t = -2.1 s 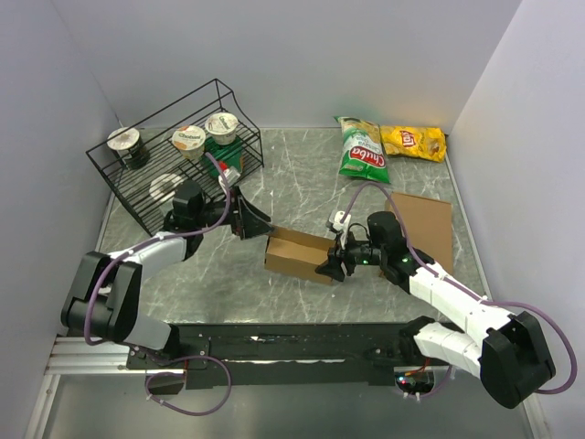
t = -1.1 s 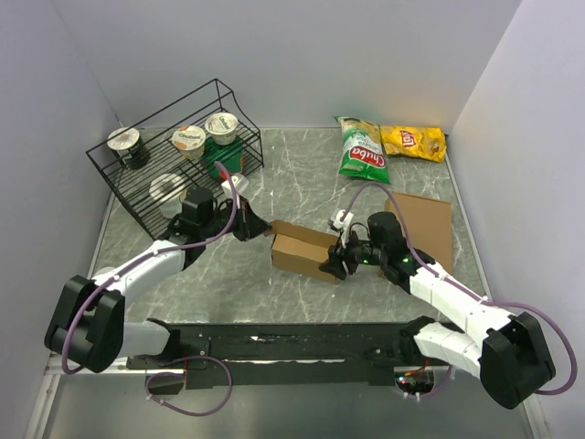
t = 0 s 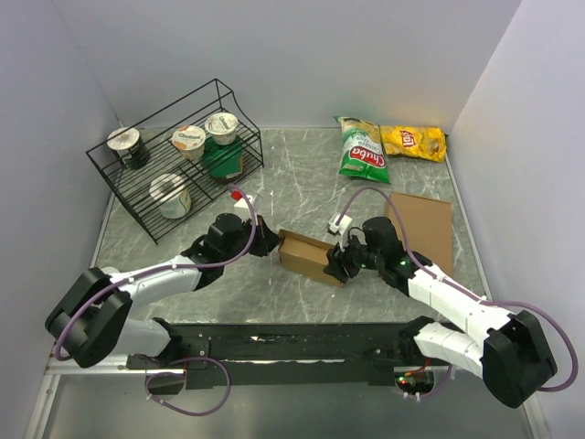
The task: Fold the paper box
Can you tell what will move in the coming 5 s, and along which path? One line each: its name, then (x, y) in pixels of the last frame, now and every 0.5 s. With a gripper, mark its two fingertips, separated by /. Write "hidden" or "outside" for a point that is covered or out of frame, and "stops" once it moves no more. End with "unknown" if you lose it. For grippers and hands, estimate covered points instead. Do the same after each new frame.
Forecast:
small brown paper box: (311, 258) (321, 266) (326, 271) (322, 268) (322, 267) (324, 268) (326, 270) (329, 271) (331, 273) stops
robot's left gripper: (282, 239)/(282, 239) (292, 243)/(292, 243) (298, 247)/(298, 247) (289, 247)/(289, 247) (287, 248)/(287, 248) (289, 251)/(289, 251) (291, 253)/(291, 253) (294, 256)/(294, 256) stops
robot's right gripper: (323, 269)/(332, 256) (321, 268)/(337, 247) (336, 251)/(361, 237) (354, 270)/(373, 265) (351, 270)/(364, 267) (356, 264)/(356, 264) (359, 263)/(359, 263) (362, 263)/(362, 263) (364, 266)/(364, 266) (366, 276)/(366, 276) (361, 278)/(361, 278)

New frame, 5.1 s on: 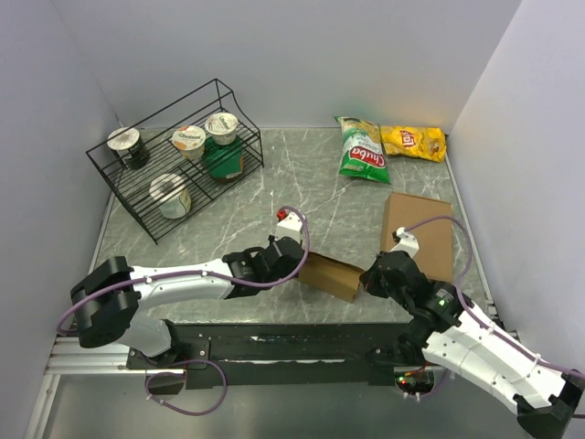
small brown paper box: (330, 276) (331, 278) (332, 280) (334, 283) (333, 282) (331, 281) (328, 279) (324, 278) (319, 276) stops
robot's right gripper: (362, 277)/(362, 277) (367, 278)/(367, 278) (367, 282)/(367, 282) (366, 286)/(366, 286) (366, 286)/(366, 286) (365, 286)/(365, 286) (361, 287)/(361, 287) (358, 288)/(358, 288) (352, 287)/(352, 287) (339, 292)/(339, 292) (340, 296)/(340, 296)

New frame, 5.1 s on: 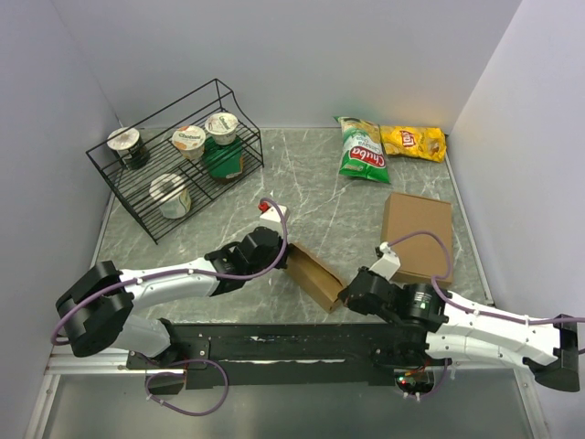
robot's left gripper: (289, 248)/(289, 248) (289, 248)/(289, 248) (279, 250)/(284, 252) (268, 254)/(284, 262) (262, 243)/(282, 252) (271, 238)/(289, 239) (275, 247)/(289, 246) (278, 248)/(292, 246) (283, 250)/(292, 248) (284, 252)/(289, 252) (284, 254)/(288, 254)
robot's right gripper: (341, 297)/(341, 297) (341, 298)/(341, 298) (340, 298)/(340, 298) (342, 299)/(342, 299) (342, 299)/(342, 299) (342, 299)/(342, 299) (341, 298)/(341, 298) (341, 298)/(341, 298) (340, 298)/(340, 298) (340, 298)/(340, 298) (337, 301)/(355, 303)

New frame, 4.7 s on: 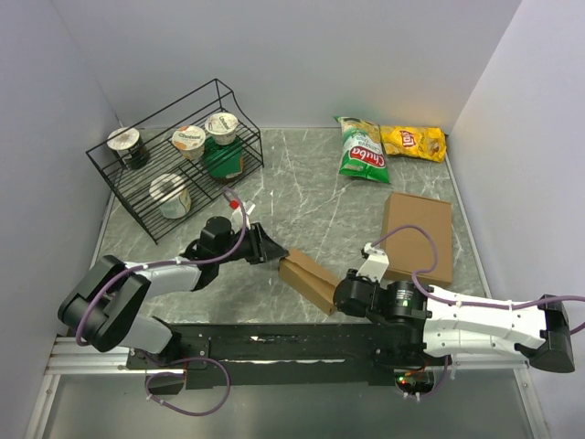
robot's right gripper: (338, 299)/(344, 300) (337, 308)/(359, 307) (338, 298)/(354, 295) (350, 283)/(352, 283) (339, 284)/(339, 284) (337, 289)/(337, 289) (333, 298)/(333, 298) (336, 297)/(345, 295) (331, 299)/(342, 296) (325, 306)/(332, 303) (327, 310)/(331, 309)

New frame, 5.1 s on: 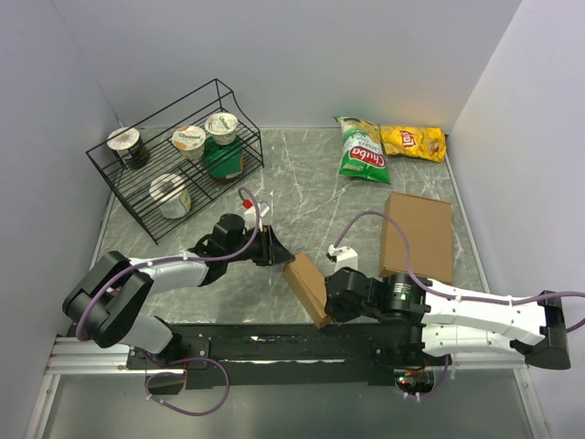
robot's right gripper: (326, 312)/(330, 310) (337, 336)/(342, 333) (308, 298)/(326, 287) (331, 305)/(349, 294) (335, 299)/(356, 288) (339, 295)/(354, 287) (345, 293)/(351, 290) (342, 299)/(347, 296) (338, 302)/(347, 296) (312, 276)/(339, 262) (312, 287)/(332, 274)

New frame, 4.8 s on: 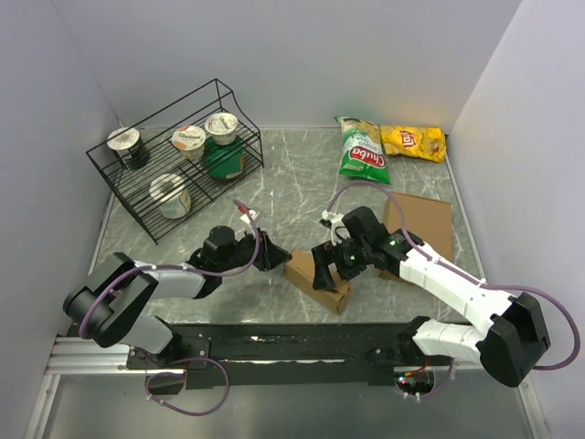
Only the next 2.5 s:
small brown paper box: (317, 281) hidden hidden hidden hidden (309, 244)
robot's left gripper: (287, 254)/(290, 256) (276, 251)/(280, 253) (259, 258)/(279, 265) (219, 203)/(242, 202) (212, 214)/(233, 209) (207, 211)/(229, 206)
robot's right gripper: (314, 286)/(335, 274) (308, 280)/(326, 267) (310, 280)/(326, 266) (317, 232)/(331, 216) (299, 243)/(311, 216) (272, 260)/(289, 232)

